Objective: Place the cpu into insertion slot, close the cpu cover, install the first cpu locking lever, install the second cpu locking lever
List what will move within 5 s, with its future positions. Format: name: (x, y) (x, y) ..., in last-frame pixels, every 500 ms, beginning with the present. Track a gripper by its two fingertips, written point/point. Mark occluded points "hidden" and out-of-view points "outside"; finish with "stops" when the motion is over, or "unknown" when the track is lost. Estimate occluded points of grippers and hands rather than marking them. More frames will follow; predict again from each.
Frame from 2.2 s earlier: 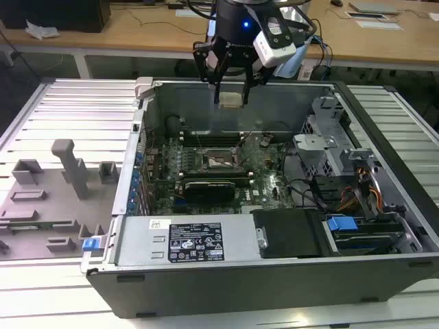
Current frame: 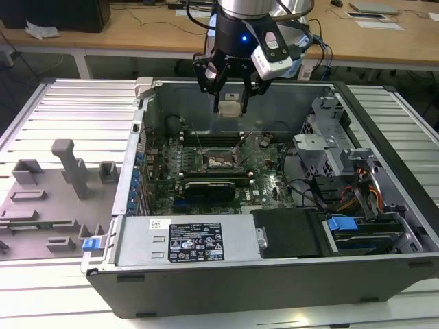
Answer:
square silver CPU: (230, 109) (229, 112) (229, 115) (228, 119) (228, 122) (228, 124) (228, 126) stops
gripper: (241, 111)/(218, 110) (240, 114)/(217, 113) (240, 116)/(217, 115) (240, 120)/(217, 119) (239, 123)/(216, 123) (238, 126)/(216, 125) (238, 128)/(216, 127) (239, 129)/(217, 127) (240, 131)/(218, 127) stops

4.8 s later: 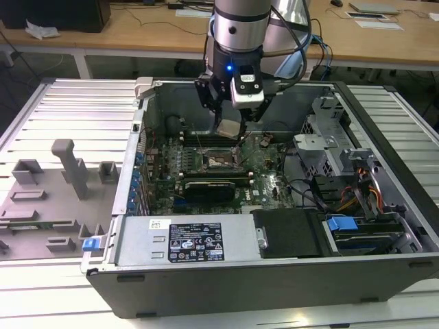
square silver CPU: (228, 129) (229, 129) (229, 130) (230, 130) (230, 131) (230, 131) (230, 132) (230, 134) (230, 135) (230, 137) (230, 139)
gripper: (240, 132)/(220, 126) (241, 134)/(221, 126) (241, 135)/(222, 126) (241, 136)/(223, 126) (241, 137)/(224, 126) (240, 138)/(225, 127) (240, 139)/(226, 127) (239, 141)/(228, 128) (238, 143)/(229, 129) (237, 145)/(231, 131) (236, 149)/(231, 134)

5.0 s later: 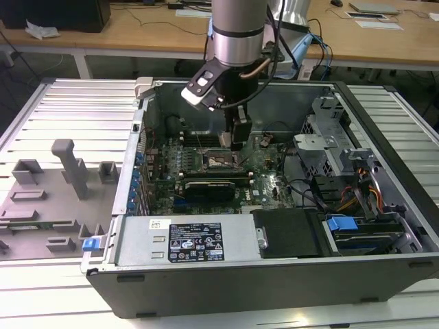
square silver CPU: (230, 139) (228, 143) (226, 146) (224, 149) (223, 151) (221, 154) (220, 156) stops
gripper: (236, 149)/(231, 134) (234, 153)/(231, 139) (229, 156)/(226, 141) (227, 159)/(224, 145) (225, 161)/(223, 147) (224, 162)/(222, 148) (222, 164)/(221, 150) stops

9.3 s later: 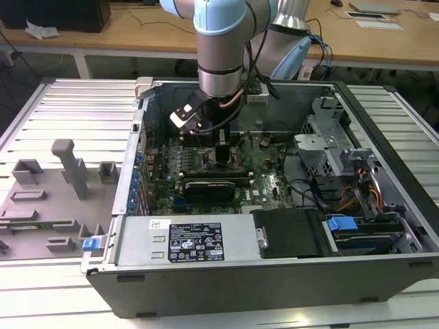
gripper: (222, 167)/(220, 151) (222, 167)/(220, 152) (222, 166)/(221, 150) (222, 165)/(221, 150) (222, 164)/(221, 152) (221, 158)/(221, 158) (221, 157)/(221, 157) (221, 158)/(221, 157) (221, 158)/(221, 158) (221, 158)/(221, 158) (222, 152)/(222, 151)

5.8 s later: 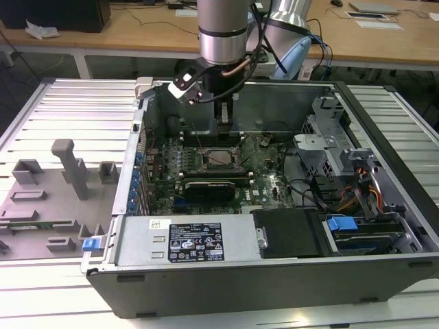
gripper: (223, 140)/(223, 140) (223, 139)/(223, 139) (223, 139)/(223, 139) (223, 139)/(223, 139) (223, 137)/(223, 137) (224, 136)/(224, 136) (226, 136)/(226, 136) (229, 136)/(229, 136) (235, 136)/(235, 136) (239, 136)/(239, 136) (243, 136)/(243, 136)

